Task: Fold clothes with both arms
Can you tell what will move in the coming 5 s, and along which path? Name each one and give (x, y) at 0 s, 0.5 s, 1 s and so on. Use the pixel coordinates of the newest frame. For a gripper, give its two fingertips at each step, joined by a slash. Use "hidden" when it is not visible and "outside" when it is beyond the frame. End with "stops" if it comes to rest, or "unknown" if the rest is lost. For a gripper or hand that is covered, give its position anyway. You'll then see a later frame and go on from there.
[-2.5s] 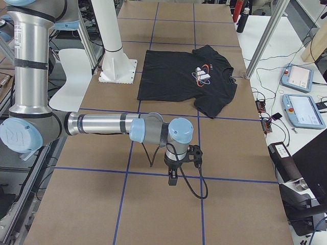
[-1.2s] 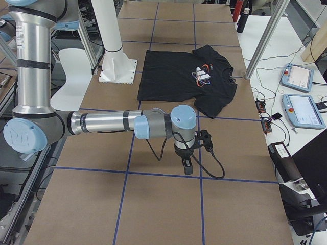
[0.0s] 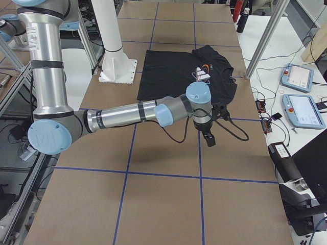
robot's left gripper: outside outside/(205, 0) outside/(204, 2) outside/(203, 4) outside/(203, 4) outside/(203, 4) outside/(203, 4) outside/(203, 4) outside/(203, 4) outside/(204, 4) (211, 1)/(206, 6)
robot's right gripper: (201, 130)/(210, 144) (209, 104)/(215, 116) (214, 101)/(219, 112) (214, 108)/(219, 118) (213, 112)/(216, 119) (213, 114)/(215, 118) (214, 114)/(214, 115) (218, 98)/(218, 98) (215, 79)/(215, 79) (210, 77)/(210, 77) (207, 70)/(208, 76)

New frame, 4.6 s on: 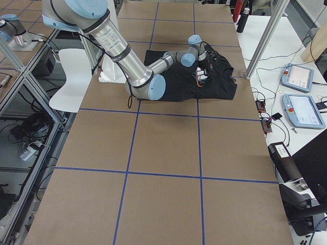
robot's left gripper: outside/(204, 4) (211, 2)/(206, 7) (214, 18)/(212, 22) (212, 32)/(212, 36) (208, 40)/(209, 43) (207, 43)/(207, 46) stops
robot's right gripper: (209, 77)/(209, 77) (207, 69)/(208, 75) (206, 69)/(207, 78) (207, 86)/(211, 96) (206, 98)/(211, 109) stops

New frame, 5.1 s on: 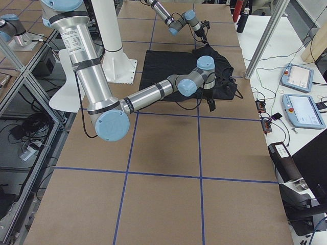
robot's left gripper: (208, 45)/(208, 45) (210, 45)/(210, 45) (215, 48)/(215, 48) (212, 55)/(212, 55) (210, 59)/(210, 59) (210, 59)/(210, 59) (208, 54)/(209, 57) (196, 42)/(196, 46) (178, 40)/(177, 43) (159, 44)/(158, 48) (149, 47)/(148, 51)
robot's right gripper: (207, 99)/(211, 110) (207, 99)/(212, 110) (207, 99)/(212, 110) (207, 98)/(212, 109) (207, 98)/(212, 109) (207, 98)/(211, 109) (206, 89)/(209, 100) (191, 75)/(191, 86) (166, 76)/(165, 87) (155, 80)/(154, 90) (154, 80)/(153, 90)

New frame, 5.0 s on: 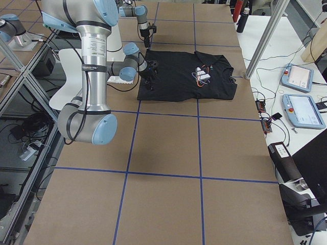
robot's right gripper: (154, 80)/(153, 90) (154, 80)/(153, 90) (154, 80)/(153, 90) (153, 83)/(152, 93) (148, 89)/(147, 99) (143, 92)/(141, 101) (138, 95)/(137, 101) (137, 97)/(137, 101) (137, 97)/(137, 100) (137, 98)/(136, 100) (138, 97)/(138, 97)

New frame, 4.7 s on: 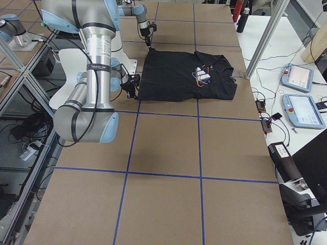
black T-shirt: (186, 76) (180, 72) (174, 69) (171, 69) (176, 71) (182, 72) (184, 72) (187, 72) stops
robot's left gripper: (151, 50)/(151, 50) (149, 45)/(149, 45) (142, 30)/(142, 30) (140, 28)/(140, 28) (164, 35)/(164, 35) (182, 29)/(182, 29) (194, 32)/(194, 33) (201, 40)/(201, 40) (203, 46)/(203, 47) stops
robot's right gripper: (137, 98)/(136, 100) (140, 92)/(140, 92) (129, 73)/(129, 73) (125, 66)/(125, 66) (152, 67)/(152, 67) (170, 68)/(170, 68) (185, 73)/(185, 73) (194, 82)/(194, 82) (200, 90)/(200, 90) (202, 92)/(202, 92) (205, 89)/(204, 90)

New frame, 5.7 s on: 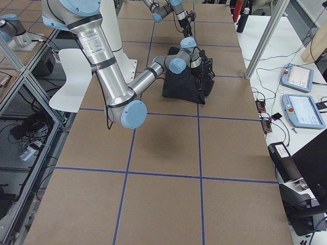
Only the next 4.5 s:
black T-shirt: (187, 75) (187, 75) (187, 75) (187, 75) (189, 70) (196, 61) (200, 59) (203, 58) stops
robot's left gripper: (191, 36)/(189, 41) (181, 42)/(179, 46) (174, 48)/(173, 51) (172, 51)/(172, 52) (179, 45)/(179, 46) (200, 37)/(200, 37) (217, 36)/(217, 37) (220, 30)/(219, 33) (217, 24)/(214, 30) (216, 24)/(214, 30)
robot's right gripper: (202, 82)/(201, 91) (201, 80)/(201, 90) (201, 81)/(200, 90) (201, 81)/(200, 90) (201, 80)/(200, 90) (198, 79)/(197, 89) (197, 78)/(196, 87) (195, 73)/(194, 82) (193, 65)/(190, 73) (191, 68)/(188, 76)

